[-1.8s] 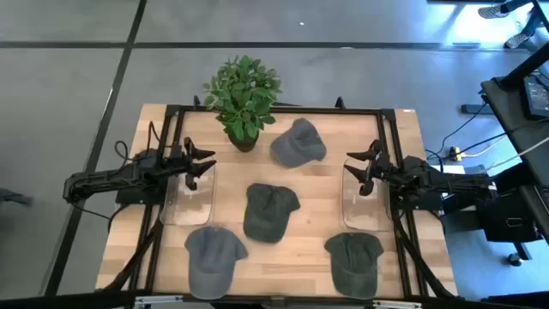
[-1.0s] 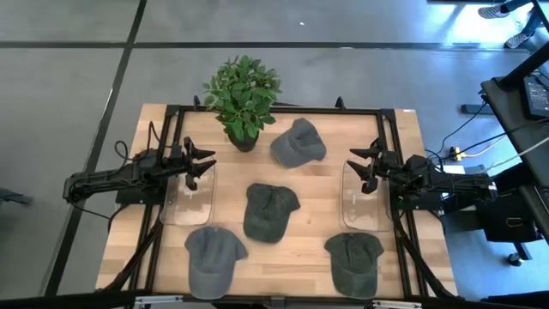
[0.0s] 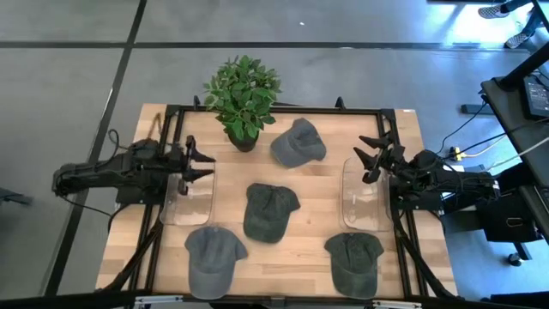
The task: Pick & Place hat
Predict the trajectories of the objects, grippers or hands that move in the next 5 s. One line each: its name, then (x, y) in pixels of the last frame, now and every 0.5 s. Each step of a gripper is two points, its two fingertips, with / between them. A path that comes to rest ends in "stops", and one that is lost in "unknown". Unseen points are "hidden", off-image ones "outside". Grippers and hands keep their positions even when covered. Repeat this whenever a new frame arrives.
light grey baseball cap: (214, 261) (214, 261) (214, 261) (214, 261) (214, 261) (213, 262) (213, 262) (213, 262) (215, 264) (238, 233) (241, 200)
robot's left gripper: (218, 163)/(217, 172) (241, 194)/(238, 203) (245, 213)/(241, 221) (249, 206)/(243, 220) (233, 214)/(229, 228) (224, 222)/(221, 235) (219, 226)/(217, 239) (217, 229)/(216, 234) (221, 234)/(221, 235) (233, 218)/(233, 218) (230, 190)/(230, 190)

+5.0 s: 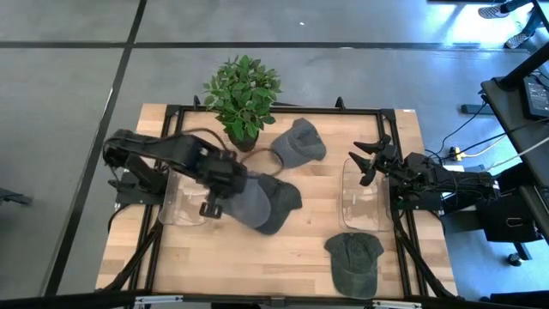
light grey baseball cap: (241, 200) (227, 183) (219, 166) (206, 163) (202, 167) (202, 172) (202, 173) (199, 162) (197, 154) (195, 150) (196, 160)
robot's left gripper: (230, 190)/(230, 190) (217, 172)/(217, 172) (201, 157)/(201, 157) (191, 151)/(191, 151) (185, 149)/(185, 149) (193, 152)/(193, 152) (197, 150)/(197, 150) (193, 144)/(193, 144) (184, 133)/(184, 133) (183, 130)/(183, 130) (188, 141)/(188, 142)

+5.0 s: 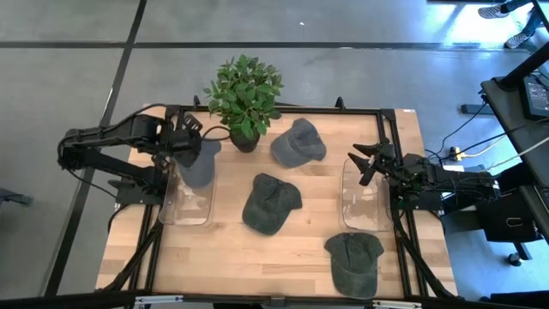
light grey baseball cap: (196, 160) (196, 164) (196, 161) (196, 169) stops
robot's left gripper: (188, 141)/(188, 142) (189, 146)/(189, 147) (187, 140)/(187, 142) (187, 136)/(187, 141) (192, 133)/(193, 141) (211, 133)/(212, 142) (222, 146)/(222, 155) stops
robot's right gripper: (348, 154)/(353, 146) (348, 154)/(353, 146) (348, 154)/(353, 146) (348, 154)/(352, 146) (348, 154)/(352, 146) (348, 154)/(352, 146) (347, 155)/(352, 147) (346, 153)/(351, 142) (347, 137)/(355, 130) (334, 129)/(343, 121) (332, 135)/(343, 125)

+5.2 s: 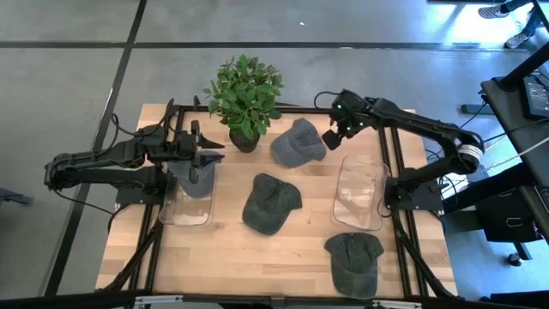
grey baseball cap: (298, 144) (298, 144) (298, 144) (298, 143) (300, 140) (303, 144) (294, 160) (286, 176) (280, 184) (275, 190) (274, 191)
robot's left gripper: (225, 147)/(225, 156) (225, 148)/(225, 156) (225, 149)/(225, 157) (225, 149)/(225, 157) (225, 149)/(225, 157) (233, 150)/(233, 157) (249, 153)/(249, 160) (257, 162)/(255, 174) (266, 168)/(263, 179) stops
robot's right gripper: (326, 141)/(336, 133) (316, 153)/(326, 146) (313, 156)/(323, 148) (317, 151)/(321, 147) (323, 138)/(323, 138) (325, 130)/(325, 130) (316, 150)/(317, 150) (305, 163)/(305, 162) (296, 168)/(296, 168) (288, 169)/(289, 169) (284, 170)/(285, 169)

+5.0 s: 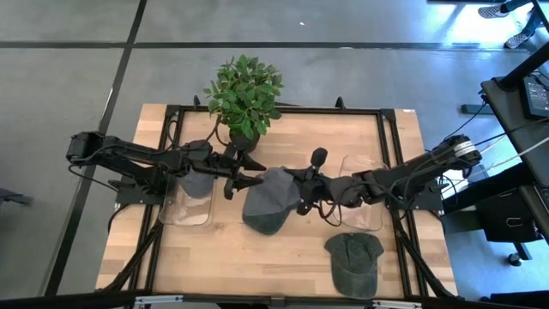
grey baseball cap: (274, 191) (270, 190) (269, 189) (261, 188) (235, 186) (202, 179) (190, 177) (190, 178) (190, 170) stops
robot's left gripper: (266, 170)/(263, 181) (265, 173)/(263, 181) (265, 174)/(264, 176) (264, 176)/(263, 177) (247, 173)/(247, 174) (202, 170)/(202, 172) (198, 170)/(198, 171) (196, 158)/(196, 162) (195, 148)/(197, 157) (207, 151)/(210, 162) (249, 173)/(248, 185)
robot's right gripper: (284, 170)/(285, 169) (281, 169)/(281, 168) (281, 169)/(281, 168) (281, 173)/(282, 167) (299, 181)/(302, 168) (310, 177)/(315, 165) (310, 177)/(315, 165) (310, 177)/(314, 165) (309, 180)/(313, 167) (307, 171)/(313, 160) (304, 174)/(309, 164)

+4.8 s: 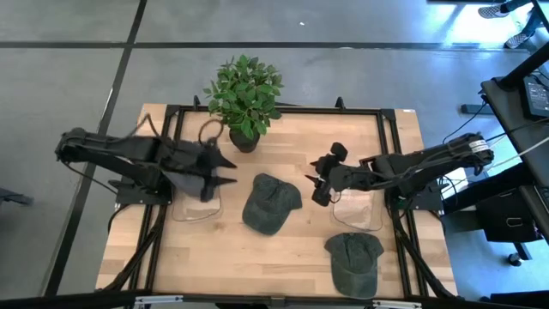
robot's left gripper: (237, 167)/(236, 179) (256, 181)/(254, 192) (245, 200)/(244, 210) (224, 207)/(225, 217) (243, 196)/(242, 207) (263, 196)/(258, 208) stops
robot's right gripper: (305, 175)/(310, 164) (307, 183)/(311, 172) (308, 192)/(311, 181) (308, 192)/(311, 181) (306, 196)/(307, 184) (323, 228)/(321, 215) (360, 254)/(364, 242) (371, 257)/(380, 249) (372, 250)/(379, 242) (368, 252)/(375, 244) (375, 252)/(375, 252)

